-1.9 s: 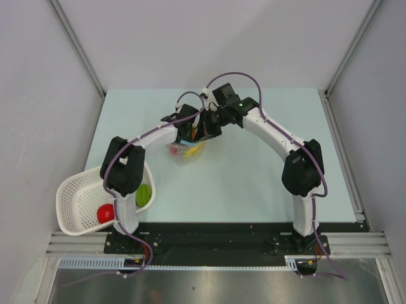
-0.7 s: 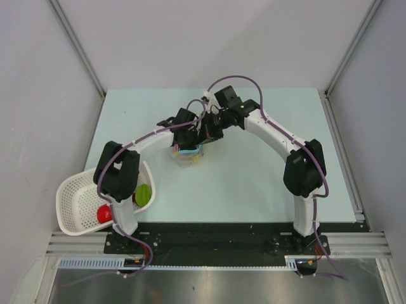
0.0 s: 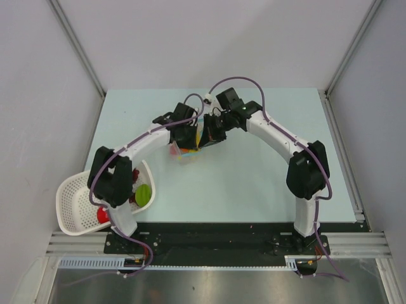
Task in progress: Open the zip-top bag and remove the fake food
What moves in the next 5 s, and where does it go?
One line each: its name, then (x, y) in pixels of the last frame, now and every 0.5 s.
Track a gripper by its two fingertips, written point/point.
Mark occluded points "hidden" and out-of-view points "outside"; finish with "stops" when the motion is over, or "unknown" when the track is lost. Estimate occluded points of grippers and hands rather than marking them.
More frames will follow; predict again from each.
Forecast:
clear zip-top bag with blue zipper: (187, 141) (188, 137) (190, 141) (193, 140) (195, 132) (187, 132) (188, 133) (189, 133) (187, 134) (192, 138) (191, 140)
yellow banana bunch: (193, 144) (193, 134) (194, 135) (197, 141) (200, 145) (187, 153) (147, 156) (116, 175) (100, 193) (96, 201) (95, 203)
red chili pepper: (178, 151) (177, 150) (184, 158) (187, 160) (186, 156) (177, 157) (183, 155) (186, 154) (185, 156) (199, 155) (198, 158)
orange fruit: (185, 151) (181, 149) (183, 156) (184, 157) (181, 152) (173, 153) (176, 151) (179, 151) (179, 152) (198, 154) (199, 156)
robot's left gripper: (194, 149)/(195, 149) (196, 138)/(197, 137) (196, 147)/(197, 147) (190, 136)/(192, 135) (197, 152)/(198, 151) (183, 168)/(184, 169) (156, 152)/(157, 151) (121, 180)/(123, 178) (118, 186)/(131, 172) (170, 131)/(176, 128) (190, 136)/(191, 135)
robot's right gripper: (200, 146)/(200, 146) (206, 146)/(206, 146) (214, 134)/(214, 134) (209, 147)/(209, 147) (213, 126)/(213, 126) (208, 126)/(208, 126) (211, 131)/(211, 131) (210, 133)/(210, 133) (205, 137)/(205, 137) (197, 132)/(197, 132) (195, 133)/(195, 133)

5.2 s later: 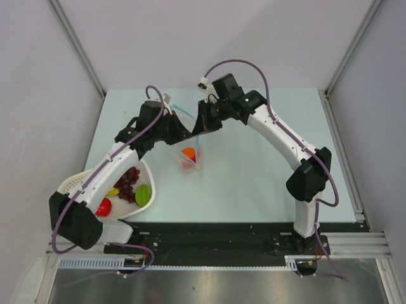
clear zip-top bag with blue zipper: (187, 139) (199, 147) (204, 149) (210, 152) (214, 153) (205, 151) (195, 149) (188, 149) (190, 144) stops
red chili pepper: (189, 161) (208, 158) (211, 158) (214, 160) (213, 163) (208, 156) (203, 150) (200, 144) (194, 134) (142, 143) (129, 192)
orange fruit: (189, 156) (212, 159) (213, 158) (211, 159) (214, 162) (202, 159) (184, 159) (177, 167) (182, 163) stops
red tomato: (101, 207) (101, 206) hidden (110, 208) (107, 211) (108, 208) stops
robot's left gripper: (191, 135)/(192, 135) (200, 145)/(202, 144) (203, 150)/(212, 148) (210, 155)/(220, 154) (215, 155)/(218, 155) (211, 151)/(214, 151) (204, 151)/(206, 151) (203, 143)/(205, 144) (199, 130)/(201, 131) (141, 140)/(144, 138) (125, 184)/(127, 182)
robot's right gripper: (193, 134)/(193, 134) (196, 141)/(196, 141) (207, 139)/(207, 139) (214, 138)/(214, 138) (215, 140)/(215, 140) (214, 138)/(214, 138) (215, 136)/(215, 136) (202, 140)/(202, 140) (207, 140)/(207, 140) stops

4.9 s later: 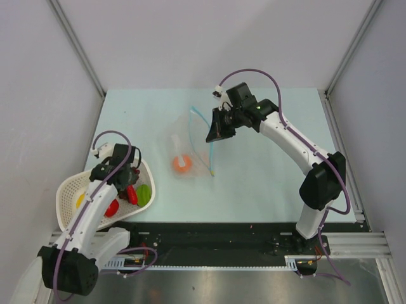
clear zip-top bag with blue zipper: (190, 144) (190, 145) (192, 146) (185, 145) (180, 146) (181, 151) (182, 156) (184, 159) (186, 158) (188, 157) (194, 158)
orange fruit: (182, 163) (187, 163) (207, 163) (191, 166) (184, 166) (186, 167) (185, 166) (186, 166) (188, 166) (190, 166) (196, 169)
robot's left gripper: (124, 182)/(127, 180) (122, 186)/(137, 173) (170, 132)/(171, 132) (192, 136)/(192, 136) (184, 148)/(184, 148) (182, 146)/(182, 145) (180, 152)/(184, 150) (179, 159)/(187, 157) (182, 158)/(190, 155) (183, 157)/(193, 155) (185, 161)/(193, 160)
robot's right gripper: (208, 140)/(208, 140) (205, 143)/(205, 143) (196, 141)/(196, 141) (190, 139)/(190, 139) (186, 141)/(186, 141) (183, 142)/(183, 142) (185, 145)/(185, 145) (189, 152)/(189, 152) (196, 150)/(196, 150) (200, 147)/(200, 147) (208, 146)/(208, 146)

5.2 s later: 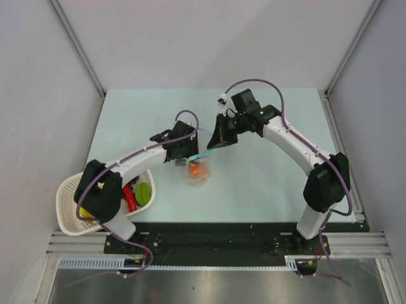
clear zip-top bag with blue zipper: (196, 159) (199, 160) (198, 164) (193, 169) (193, 171) (192, 167) (189, 162) (190, 161) (193, 148) (194, 134) (194, 128)
orange fruit: (198, 170) (202, 171) (199, 178) (194, 182) (197, 184) (197, 171) (197, 155) (199, 146) (198, 145) (174, 155) (135, 173)
robot's left gripper: (189, 164)/(199, 163) (197, 162)/(209, 162) (192, 172)/(207, 172) (188, 174)/(204, 176) (190, 178)/(205, 182) (190, 171)/(204, 175) (188, 151)/(203, 155) (188, 142)/(204, 142) (194, 137)/(207, 137) (167, 139)/(180, 143) (125, 174)/(140, 167)
robot's right gripper: (209, 147)/(209, 147) (214, 145)/(214, 145) (215, 147)/(215, 147) (212, 148)/(212, 148) (209, 149)/(209, 149) (211, 148)/(211, 148) (213, 142)/(213, 142) (207, 149)/(207, 149) (215, 141)/(215, 141) (206, 127)/(206, 127) (206, 116)/(206, 116)

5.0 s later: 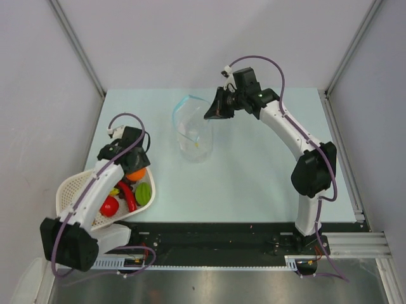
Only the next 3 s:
clear zip-top bag with blue zipper: (193, 129) (200, 123) (195, 117) (161, 126) stops
orange fruit: (135, 172) (134, 184) (139, 181) (139, 181) hidden hidden (139, 181)
robot's left gripper: (126, 171)/(141, 164) (122, 186)/(140, 176) (136, 168)/(157, 160) (157, 158)/(177, 157) (198, 153)/(217, 158) (170, 163)/(180, 168) (177, 176)/(184, 180)
robot's right gripper: (206, 117)/(206, 117) (213, 112)/(213, 112) (195, 105)/(197, 105) (188, 111)/(204, 116) (244, 146)/(265, 150) (271, 176)/(287, 182) (260, 191)/(273, 197)

